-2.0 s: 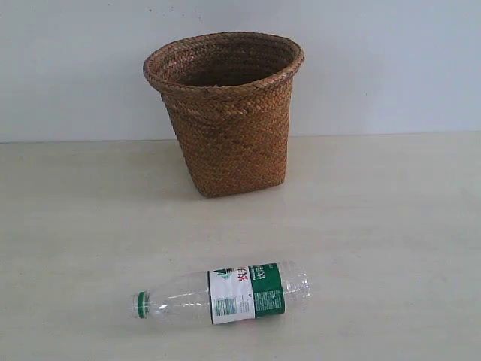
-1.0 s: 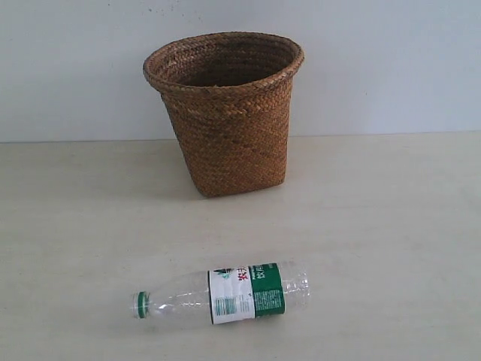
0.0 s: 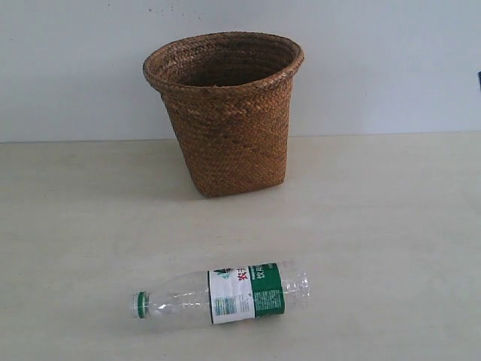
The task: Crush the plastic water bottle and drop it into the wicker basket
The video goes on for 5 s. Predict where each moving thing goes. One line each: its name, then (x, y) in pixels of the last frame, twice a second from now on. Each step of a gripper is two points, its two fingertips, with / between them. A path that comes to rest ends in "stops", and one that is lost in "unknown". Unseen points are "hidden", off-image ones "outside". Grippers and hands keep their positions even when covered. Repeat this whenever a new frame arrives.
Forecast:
clear plastic water bottle with green and white label: (223, 296) (223, 294) (223, 294) (223, 294) (228, 296) (238, 301) (243, 303) stops
robot's left gripper: outside (108, 228)/(112, 255) (140, 276)/(129, 322) (149, 284)/(144, 327) (157, 303)/(152, 330) (169, 307)/(165, 333) (169, 306)/(165, 332) (168, 306)/(164, 332) (170, 303)/(168, 329) (173, 305)/(171, 330) (169, 310)/(167, 335)
robot's right gripper: outside (370, 176)/(371, 176) (312, 225)/(313, 225) (308, 230)/(308, 229) (294, 225)/(294, 224) (246, 263)/(246, 263) (226, 286)/(226, 285) (230, 307)/(231, 307) (242, 312)/(242, 312) (246, 318)/(246, 318) (248, 319)/(248, 319)

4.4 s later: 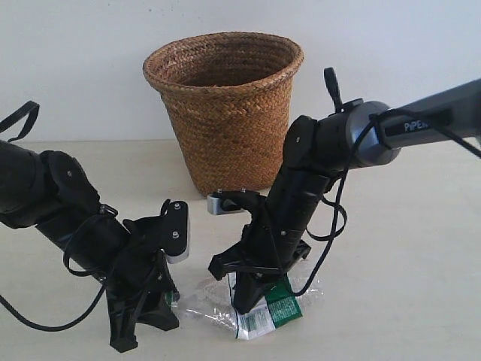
clear plastic water bottle with green and white label: (247, 304) (245, 303) (243, 302) (248, 278) (259, 239) (263, 197) (241, 138) (223, 92) hidden hidden hidden
robot's left gripper: (173, 303)/(171, 328) (172, 309)/(170, 334) (167, 311)/(165, 336) (158, 306)/(154, 332) (157, 288)/(152, 315) (182, 153)/(177, 178) (175, 11)/(192, 60) (184, 42)/(193, 70) (137, 108)/(138, 110) (50, 127)/(53, 129) (16, 130)/(20, 132)
robot's right gripper: (246, 317)/(246, 317) (247, 319)/(247, 319) (247, 310)/(247, 310) (298, 202)/(298, 202) (410, 213)/(411, 213) (429, 191)/(429, 190) (417, 187)/(417, 187) (410, 185)/(410, 185) outside outside outside

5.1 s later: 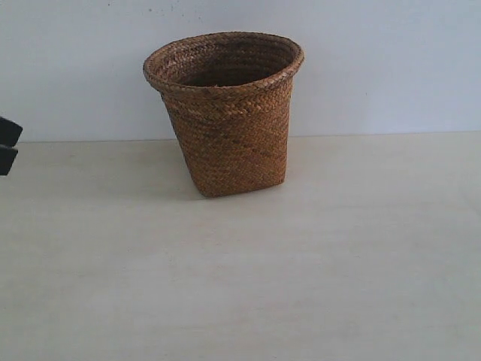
robot's left gripper: (9, 134)/(13, 136) outside outside outside outside outside outside outside stops

